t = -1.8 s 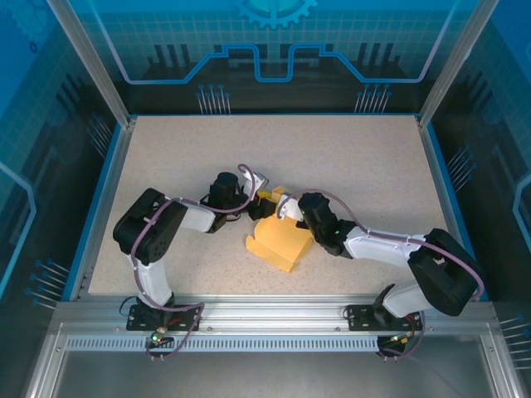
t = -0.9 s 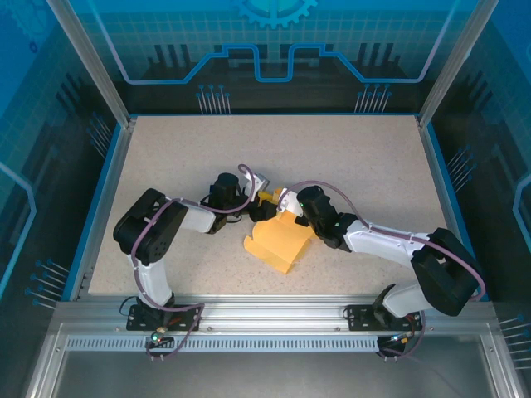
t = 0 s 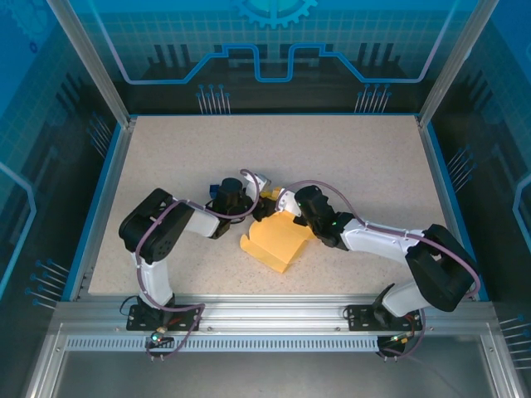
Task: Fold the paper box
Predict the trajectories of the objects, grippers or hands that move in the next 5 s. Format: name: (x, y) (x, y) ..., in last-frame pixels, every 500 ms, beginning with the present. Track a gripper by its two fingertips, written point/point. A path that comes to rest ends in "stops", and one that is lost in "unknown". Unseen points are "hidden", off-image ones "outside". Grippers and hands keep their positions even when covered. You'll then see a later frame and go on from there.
robot's left gripper: (273, 196)/(279, 201) (272, 197)/(273, 198) (272, 197)/(273, 198) (273, 194)/(274, 195) (269, 193)/(272, 195) (259, 192)/(270, 197) (255, 193)/(269, 200) (255, 191)/(272, 201) (244, 183)/(261, 190) (254, 182)/(268, 185) (262, 188)/(271, 189)
robot's right gripper: (302, 197)/(302, 197) (298, 198)/(298, 198) (298, 199)/(298, 198) (298, 200)/(298, 199) (296, 200)/(297, 200) (295, 201)/(295, 201) (294, 202)/(294, 202) (294, 204)/(294, 203) (295, 198)/(295, 198) (290, 198)/(290, 198) (289, 198)/(289, 197)

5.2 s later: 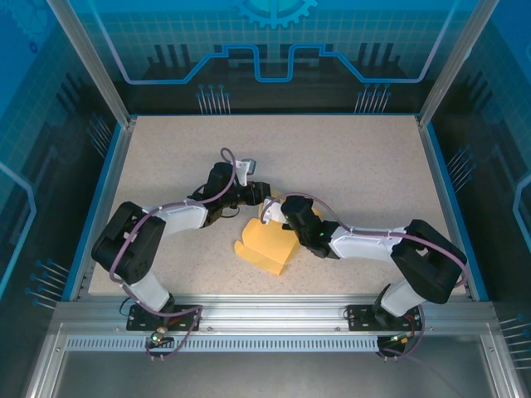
yellow paper box: (275, 230) (274, 230) (273, 230) (273, 231) (274, 230) (274, 230) (270, 225) (268, 222) (267, 220) stops
robot's left gripper: (264, 189)/(271, 189) (262, 189)/(268, 189) (250, 186)/(262, 187) (249, 199)/(261, 204) (260, 201)/(267, 206) (263, 200)/(267, 202) (264, 199)/(265, 200) (254, 190)/(255, 191) (248, 194)/(249, 194) stops
robot's right gripper: (289, 198)/(289, 198) (288, 199)/(288, 199) (288, 199)/(288, 198) (288, 199)/(288, 198) (288, 199)/(289, 198) (289, 199)/(289, 198) (287, 201)/(289, 195) (281, 201)/(294, 184) (276, 206)/(293, 193) (285, 207)/(302, 199) (291, 200)/(309, 192)

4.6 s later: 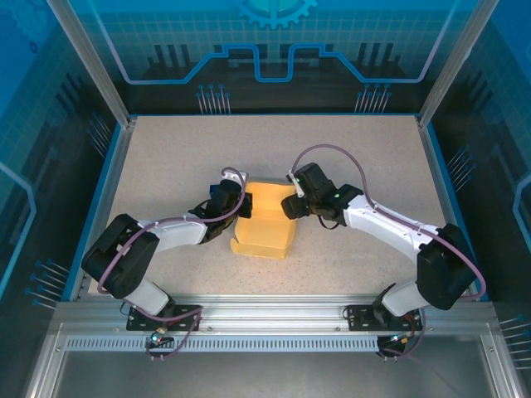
robot's right gripper: (288, 205)/(306, 197) (289, 199)/(307, 191) (274, 203)/(288, 196) (282, 208)/(298, 200) (292, 218)/(309, 212) (278, 211)/(293, 206) (277, 210)/(291, 203) (295, 202)/(310, 193) (320, 206)/(330, 204) (306, 206)/(315, 203) (298, 204)/(307, 200)

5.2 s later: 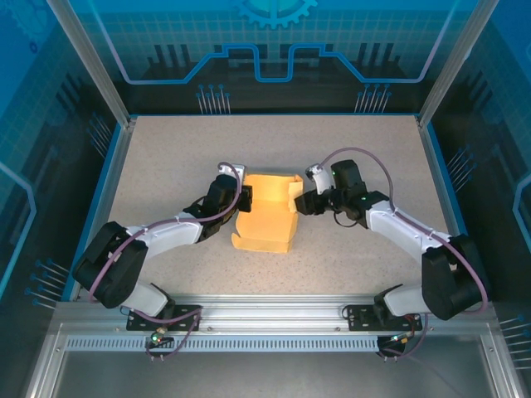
yellow paper box: (267, 211) (266, 211) (266, 210) (271, 208) (277, 207) (277, 208) (272, 209) (269, 211) stops
robot's right gripper: (295, 202)/(303, 197) (290, 199)/(298, 194) (289, 198)/(298, 192) (295, 190)/(302, 187) (303, 187)/(306, 186) (303, 187)/(307, 185) (297, 188)/(305, 184) (287, 192)/(306, 185) (291, 199)/(309, 191) (291, 190)/(303, 185) (296, 184)/(300, 182)

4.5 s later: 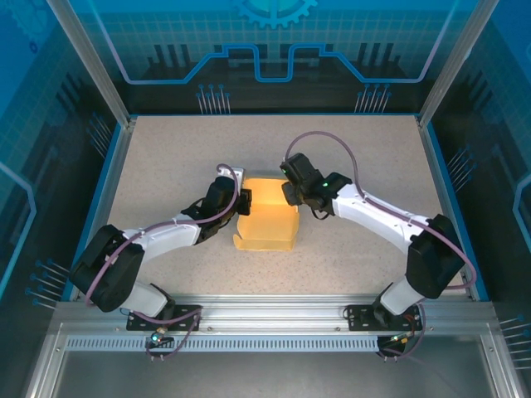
yellow paper box: (268, 212) (269, 212) (270, 211) (264, 217) (255, 226) (262, 225) (271, 216) (275, 216) (275, 216) (283, 213) (290, 209)
robot's left gripper: (246, 191)/(247, 192) (247, 191)/(248, 191) (247, 191)/(248, 191) (243, 195)/(244, 195) (235, 211)/(236, 211) (244, 215)/(245, 215) (253, 205)/(260, 207) (250, 177)/(263, 180) (213, 196)/(228, 197) (231, 227)/(245, 228) (250, 207)/(263, 206)
robot's right gripper: (291, 190)/(303, 185) (296, 184)/(300, 182) (298, 182)/(301, 180) (275, 191)/(293, 181) (277, 188)/(297, 177) (303, 198)/(322, 192) (305, 200)/(324, 195) (300, 200)/(317, 196) (304, 191)/(321, 188) (307, 197)/(324, 193) (318, 196)/(336, 192)

